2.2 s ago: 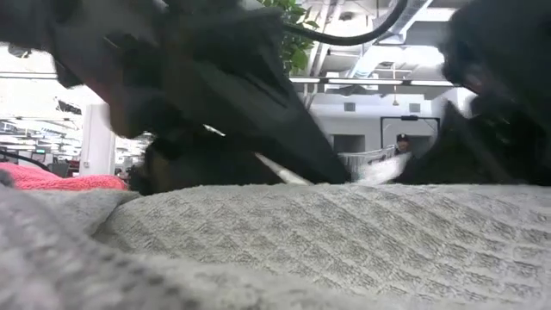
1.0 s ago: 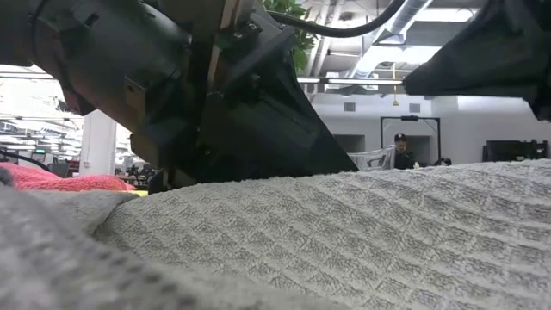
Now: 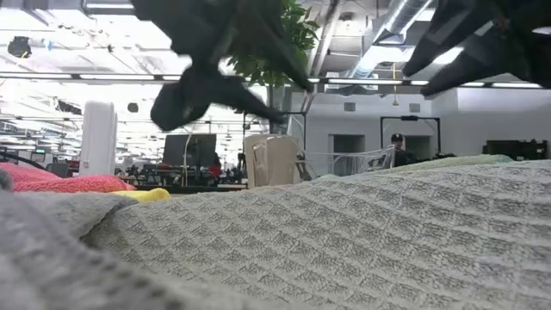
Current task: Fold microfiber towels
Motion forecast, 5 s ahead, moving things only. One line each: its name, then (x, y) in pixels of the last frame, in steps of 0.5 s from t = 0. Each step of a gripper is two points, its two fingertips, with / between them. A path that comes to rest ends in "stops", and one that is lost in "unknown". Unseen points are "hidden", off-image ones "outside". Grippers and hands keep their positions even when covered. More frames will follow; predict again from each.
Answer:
gray waffle-weave towel: (300, 244) (300, 244) (300, 244) (296, 245) (289, 248) (283, 250) (279, 249) stops
light green towel: (418, 182) (418, 182) (418, 182) (415, 182) (409, 182) (399, 183) (385, 184) (376, 183) (389, 180) (409, 171) (445, 126)
robot's left gripper: (286, 114)/(310, 87) (258, 176)/(302, 132) (285, 124)/(328, 61) (259, 109)/(306, 37) (256, 106)/(302, 32) (263, 102)/(307, 31) (269, 155)/(305, 98) (278, 212)/(311, 167) (331, 233)/(366, 187) (361, 205)/(367, 198) (419, 102)/(419, 101)
robot's right gripper: (405, 75)/(422, 93) (428, 158)/(464, 171) (386, 147)/(390, 155) (375, 215)/(369, 215) (381, 223)/(380, 223) (390, 192)/(390, 192) (383, 187)/(384, 188) (368, 183)/(370, 184) (368, 183)/(370, 184) (370, 163)/(372, 165) (404, 118)/(405, 120)

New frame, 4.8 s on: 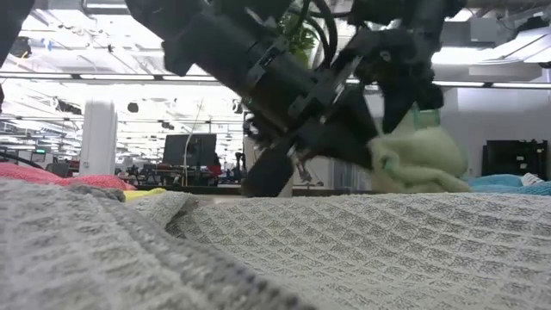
light green towel: (419, 159) (484, 76) (522, 97) (521, 137) (519, 152) (521, 159) (512, 166) (506, 172) stops
robot's left gripper: (387, 166)/(389, 164) (454, 46)/(455, 45) outside (542, 116)/(542, 115) (538, 156)/(538, 154) outside outside outside outside outside outside
robot's right gripper: (385, 135)/(387, 136) (450, 92)/(451, 94) (490, 97)/(491, 98) (507, 138)/(507, 138) (488, 142)/(489, 141) (476, 141)/(478, 140) (468, 140)/(472, 139) (459, 106)/(469, 117) outside outside outside

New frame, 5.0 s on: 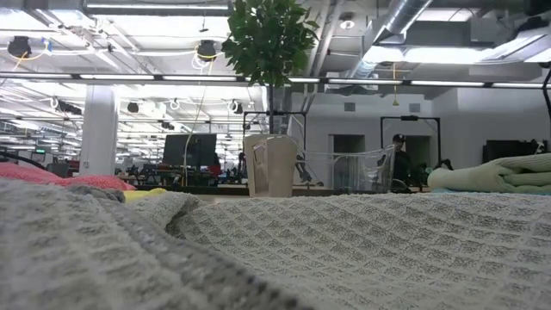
gray waffle-weave towel: (275, 251) (275, 251) (275, 251) (275, 251) (275, 251) (276, 250) (281, 251) (318, 250) (348, 250) stops
robot's left gripper: outside outside outside outside outside outside outside outside (370, 7)/outside (410, 127)/(440, 91) (413, 193)/(450, 165)
robot's right gripper: outside (524, 85)/(503, 109) outside outside outside outside outside outside outside outside outside

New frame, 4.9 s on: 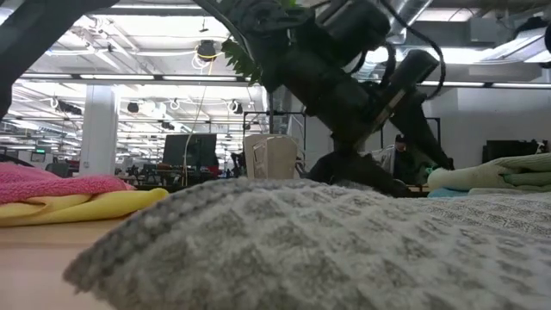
gray waffle-weave towel: (344, 250) (344, 250) (344, 250) (337, 248) (299, 238) (261, 228) (245, 225) (245, 226) (249, 219) (297, 140) (339, 56)
robot's left gripper: (412, 195)/(448, 166) (425, 179)/(465, 153) (445, 201)/(492, 184) (471, 218)/(507, 206) (395, 226)/(395, 226) (277, 198)/(277, 198) (260, 164)/(260, 164) (262, 161)/(263, 161) (265, 160)/(265, 160) (271, 5)/(272, 5) outside
robot's right gripper: outside outside outside outside outside outside (425, 178)/(436, 181) (369, 215)/(381, 215) (378, 218)/(378, 219) (356, 4)/(357, 5) outside

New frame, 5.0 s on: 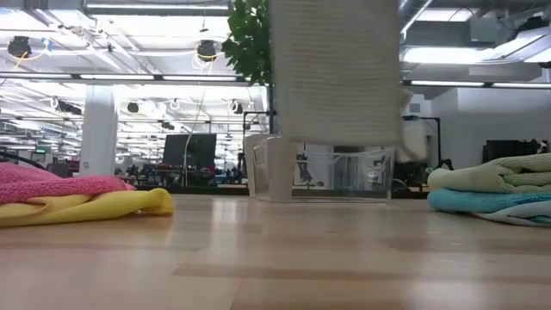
gray waffle-weave towel: (339, 56) (271, 47) (258, 99) (129, 142) (237, 172) (241, 178) (241, 185) (234, 196) (227, 203) (217, 209) (211, 214)
robot's left gripper: outside outside outside outside (246, 60)/(246, 59) (260, 84)/(261, 84) (280, 92)/(281, 92) (277, 140)/(277, 140) (263, 138)/(264, 139) (237, 173)/(237, 173) (221, 177)/(222, 178)
robot's right gripper: outside outside outside outside (342, 25)/(342, 26) (347, 47)/(348, 48) (367, 82)/(368, 83) (360, 105)/(361, 105) (348, 119)/(349, 120) (337, 164)/(338, 165) (337, 171)/(338, 171)

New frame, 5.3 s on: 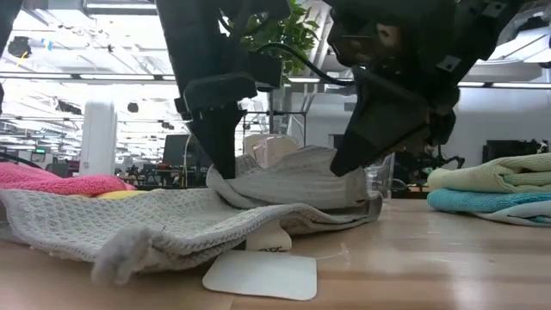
robot's left gripper: (225, 173)/(226, 174) (208, 149)/(212, 153) (260, 108)/(271, 98) (262, 139)/(272, 131) (262, 135)/(270, 126) (254, 146)/(260, 141) (258, 158)/(260, 151) (256, 184)/(257, 178) (287, 147)/(287, 147) (272, 156)/(272, 156) (240, 175)/(240, 175)
robot's right gripper: (338, 172)/(339, 173) (343, 177)/(344, 178) (345, 176)/(347, 177) (336, 167)/(338, 169) (332, 164)/(331, 169) (323, 152)/(324, 161) (324, 153)/(326, 162) (325, 156)/(327, 164) (332, 163)/(334, 170) (335, 165)/(338, 173) (326, 159)/(331, 167)

